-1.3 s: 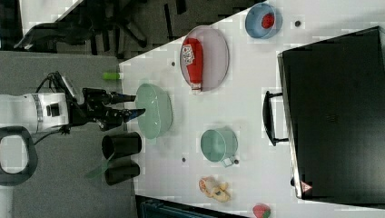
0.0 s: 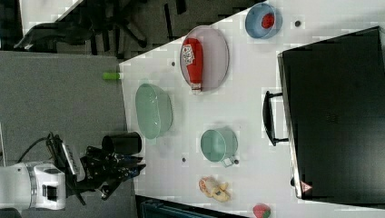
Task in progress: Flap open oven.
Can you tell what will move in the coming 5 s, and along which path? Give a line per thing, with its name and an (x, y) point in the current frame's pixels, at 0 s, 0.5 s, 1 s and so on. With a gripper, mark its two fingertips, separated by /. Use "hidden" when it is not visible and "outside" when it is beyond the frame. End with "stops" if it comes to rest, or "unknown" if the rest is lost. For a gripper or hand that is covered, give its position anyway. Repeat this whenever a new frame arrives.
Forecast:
oven door with black handle: (281, 118) (281, 118) (281, 118) (281, 118) (281, 118) (281, 118) (281, 118) (278, 117) (274, 117) stops
robot gripper: (146, 166)/(143, 158) (168, 155)/(164, 150) (200, 144)/(197, 140) (240, 132)/(237, 129) (265, 125)/(262, 122) (274, 123)/(271, 121) (282, 121)/(280, 119) (274, 121)/(272, 120) (265, 121)/(263, 120) (256, 122)/(254, 121) (260, 124)/(259, 123)

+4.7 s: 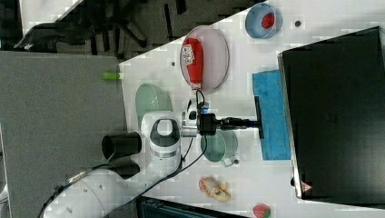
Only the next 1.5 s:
robot gripper: (260, 125)/(259, 123) (260, 124)/(259, 122) (239, 120)/(237, 117) (212, 117)/(209, 112)

